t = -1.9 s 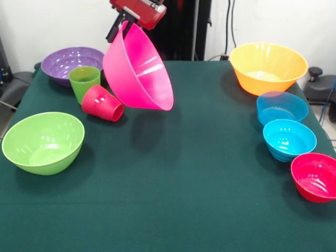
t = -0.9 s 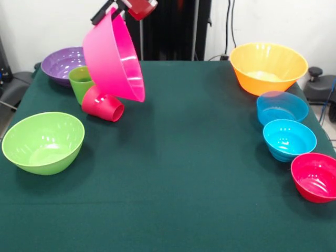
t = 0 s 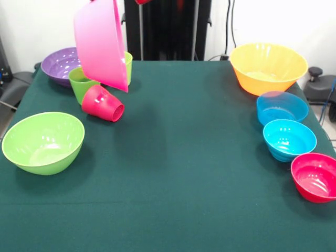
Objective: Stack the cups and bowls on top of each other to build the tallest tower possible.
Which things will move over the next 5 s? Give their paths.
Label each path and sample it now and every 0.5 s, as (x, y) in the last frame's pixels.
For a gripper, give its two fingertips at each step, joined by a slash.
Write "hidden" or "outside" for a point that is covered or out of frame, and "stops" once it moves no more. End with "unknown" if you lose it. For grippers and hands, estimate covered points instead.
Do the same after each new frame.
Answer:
large pink bowl: (102, 43) (101, 41) (117, 45) (126, 44) (126, 38) (122, 30) (123, 26) (125, 26) (127, 24) (133, 20) (135, 19)
gripper: (93, 2)/(93, 2) outside outside outside outside outside outside outside outside outside outside

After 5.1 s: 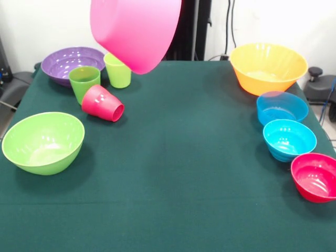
large pink bowl: (136, 18) (137, 23) (138, 24) (138, 25) (132, 26) (129, 26) (130, 26) (131, 28) (129, 31) (130, 33) (134, 36)

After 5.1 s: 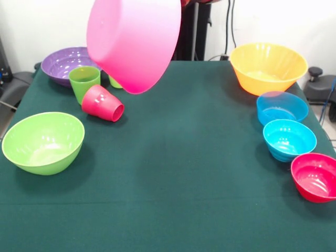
large pink bowl: (134, 36) (131, 38) (127, 38) (131, 39) (128, 38) (124, 35) (123, 34) (126, 36) (126, 39) (123, 40) (121, 37)

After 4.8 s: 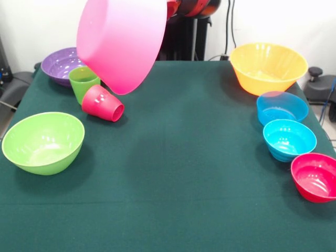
large pink bowl: (122, 38) (119, 36) (120, 33) (124, 25) (127, 24) (126, 25) (132, 34) (144, 36) (144, 37) (134, 38) (142, 35)

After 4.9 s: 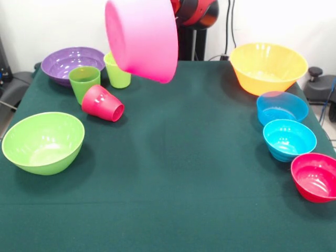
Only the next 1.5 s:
large pink bowl: (143, 35) (141, 33) (128, 40) (115, 41)

